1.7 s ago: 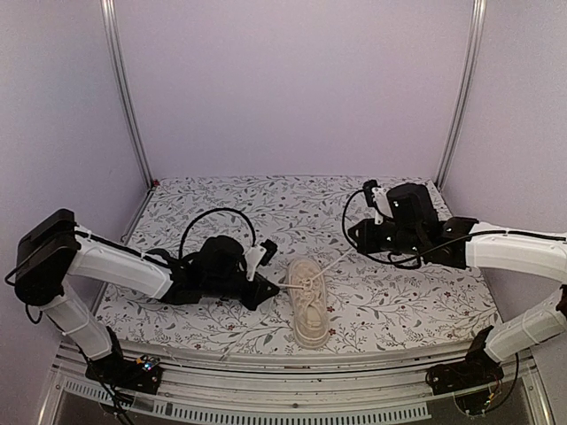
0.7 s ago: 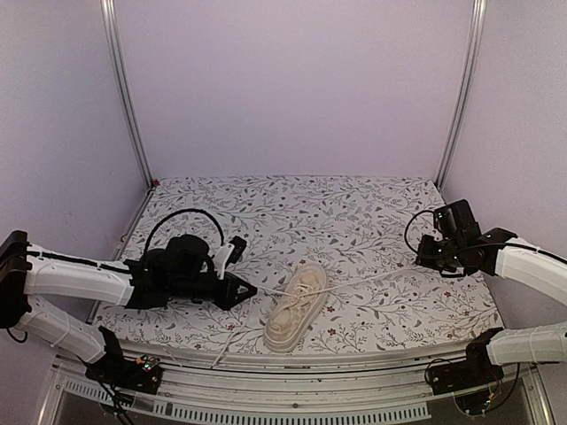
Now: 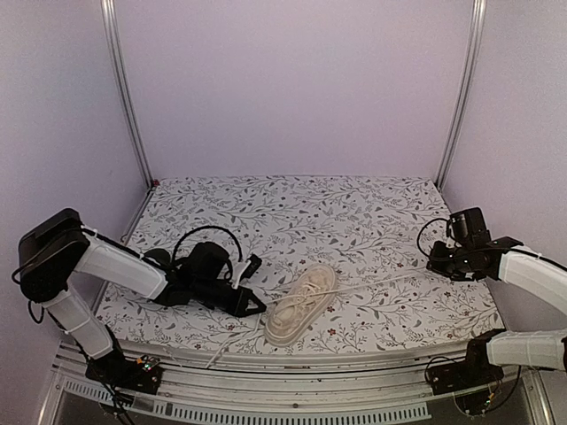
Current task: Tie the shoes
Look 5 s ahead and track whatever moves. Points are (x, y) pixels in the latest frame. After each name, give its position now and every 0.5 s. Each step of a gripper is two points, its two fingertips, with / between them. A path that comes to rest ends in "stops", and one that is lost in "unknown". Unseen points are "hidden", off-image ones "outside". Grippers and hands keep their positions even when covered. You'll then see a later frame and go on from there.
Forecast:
white shoelace: (304, 299) (305, 299) (302, 300) (303, 299) (305, 294) (304, 293) (304, 293) (304, 293) (306, 290) stops
robot's left gripper: (264, 309)/(264, 309) (266, 311)/(266, 311) (283, 288)/(283, 288) (304, 273)/(304, 273) (303, 260)/(303, 260) (303, 263)/(303, 263) (303, 264)/(303, 264) (302, 264)/(302, 264) (302, 263)/(302, 263) (299, 266)/(299, 266) (297, 265)/(297, 265)
robot's right gripper: (433, 262)/(433, 262) (431, 271)/(431, 271) (425, 260)/(443, 270) (368, 282)/(381, 281) (328, 334)/(338, 325) (321, 343)/(328, 333) (314, 348)/(321, 338) (327, 331)/(327, 331) (367, 263)/(368, 262) (313, 168)/(313, 168) (282, 212)/(302, 209)

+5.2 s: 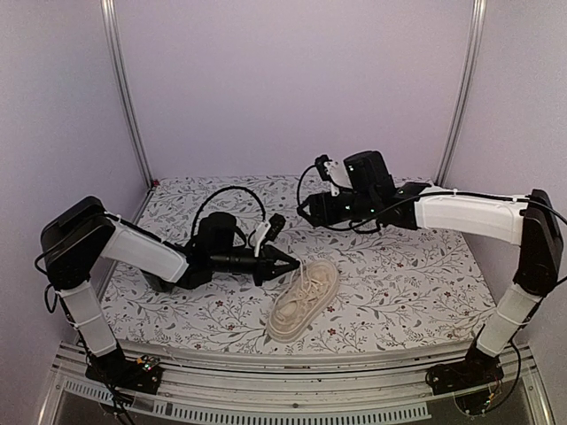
robot's left gripper: (298, 265)/(298, 265) (298, 264)/(298, 264) (298, 264)/(298, 264) (298, 264)/(298, 264) (297, 263)/(297, 263) (282, 236)/(291, 243) (280, 241)/(292, 240) (283, 254)/(295, 253) (291, 247)/(292, 247) (276, 244)/(276, 244) (298, 308)/(298, 308)
robot's right gripper: (298, 212)/(319, 207) (307, 258)/(317, 254) (295, 271)/(303, 266) (285, 282)/(296, 275) (291, 274)/(292, 273) (297, 276)/(297, 276) stops

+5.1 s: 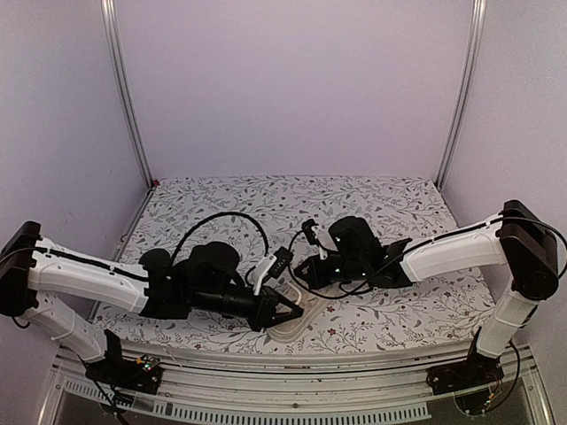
robot's left gripper: (302, 313)/(302, 313) (326, 350)/(334, 358) (266, 315)/(283, 334) (271, 248)/(290, 252) (301, 251)/(313, 254) (309, 257)/(310, 257) (307, 259)/(307, 259) (306, 258)/(306, 258) (305, 258)/(305, 258) (299, 263)/(299, 263) (288, 280)/(288, 280)
robot's right gripper: (296, 272)/(296, 272) (296, 272)/(297, 272) (296, 272)/(296, 272) (297, 274)/(298, 274) (296, 273)/(297, 273) (296, 273)/(296, 272) (303, 284)/(318, 276) (290, 299)/(301, 293) (292, 303)/(295, 301) (312, 303)/(313, 302) (327, 289)/(328, 289)

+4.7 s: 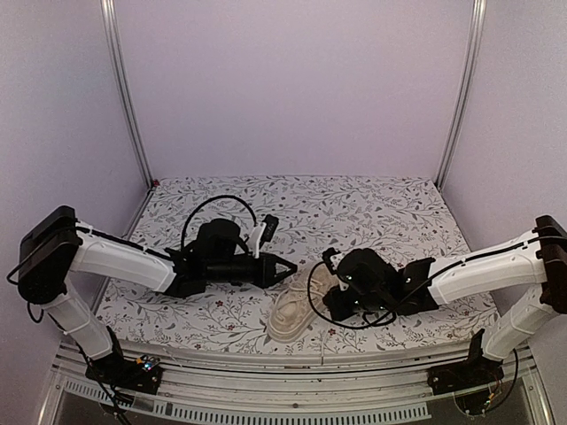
robot's left gripper: (295, 268)/(295, 268) (286, 281)/(286, 281) (275, 288)/(275, 288) (275, 298)/(275, 298) (288, 309)/(288, 309) (288, 293)/(288, 293) (291, 287)/(291, 287) (275, 300)/(282, 305) (271, 265)/(281, 268) (284, 290)/(289, 290) (289, 295)/(293, 295)
robot's right gripper: (325, 299)/(326, 299) (315, 285)/(316, 285) (320, 288)/(320, 288) (342, 289)/(343, 289) (333, 286)/(334, 286) (332, 270)/(333, 270) (319, 290)/(320, 289) (317, 293)/(318, 293) stops

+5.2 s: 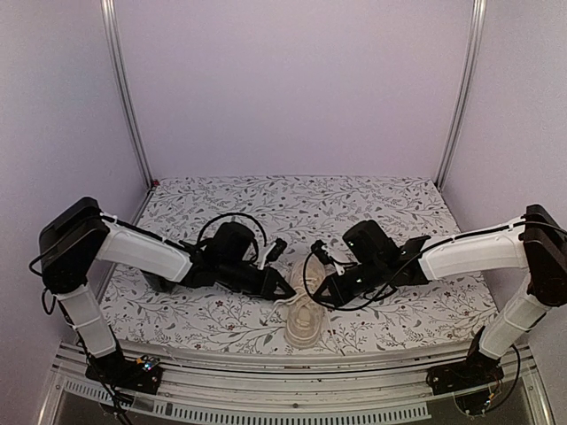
robot's left gripper: (291, 294)/(294, 294) (294, 288)/(294, 288) (295, 285)/(295, 285) (295, 285)/(295, 285) (293, 287)/(293, 287) (293, 286)/(293, 286) (292, 286)/(294, 286) (281, 276)/(286, 276) (285, 285)/(290, 284) (290, 283)/(295, 281) (293, 283)/(298, 281)
robot's right gripper: (316, 297)/(316, 297) (316, 293)/(317, 293) (305, 288)/(306, 288) (300, 290)/(300, 290) stops

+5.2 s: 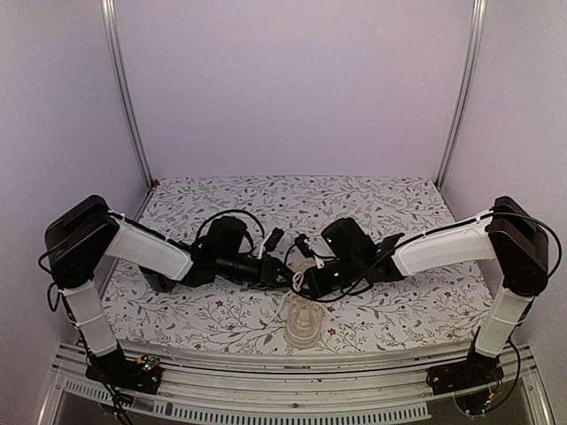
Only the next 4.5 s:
robot's left gripper: (294, 282)/(299, 281) (293, 289)/(296, 287) (296, 290)/(300, 288) (297, 289)/(301, 286) (295, 289)/(299, 286) (291, 290)/(297, 286) (293, 288)/(297, 284) (296, 290)/(298, 288) (298, 289)/(298, 289) (294, 291)/(294, 291)

